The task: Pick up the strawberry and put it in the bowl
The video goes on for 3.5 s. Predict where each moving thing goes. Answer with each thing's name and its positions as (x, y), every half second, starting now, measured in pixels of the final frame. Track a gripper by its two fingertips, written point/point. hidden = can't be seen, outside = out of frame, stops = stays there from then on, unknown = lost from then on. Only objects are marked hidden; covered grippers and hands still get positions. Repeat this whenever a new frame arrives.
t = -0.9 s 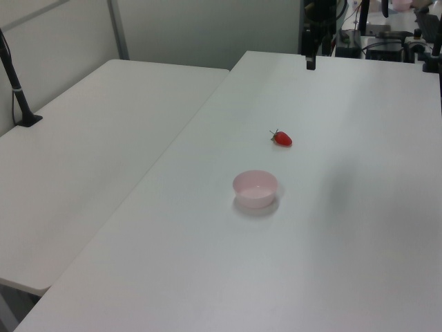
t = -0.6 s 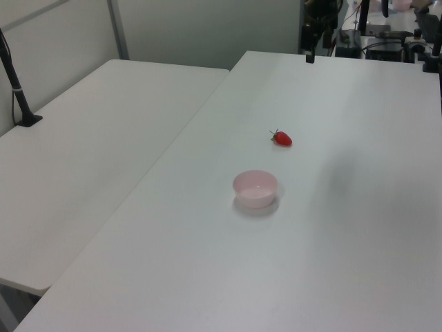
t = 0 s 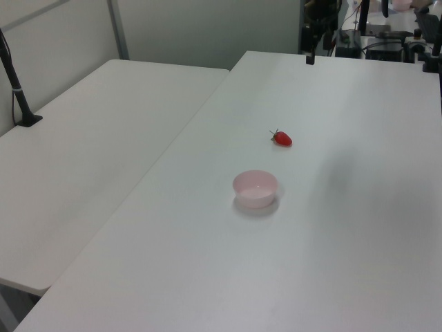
red strawberry: (282, 139) (282, 139) (282, 139) (280, 140) (276, 139) (263, 143) (259, 168) (264, 185)
gripper: (327, 51)/(311, 64) (311, 77)/(296, 90) (294, 113)/(280, 125) (285, 137)/(274, 146) (282, 137)/(273, 144) (262, 136)/(254, 143) (259, 165)/(250, 175) (268, 138)/(252, 158)

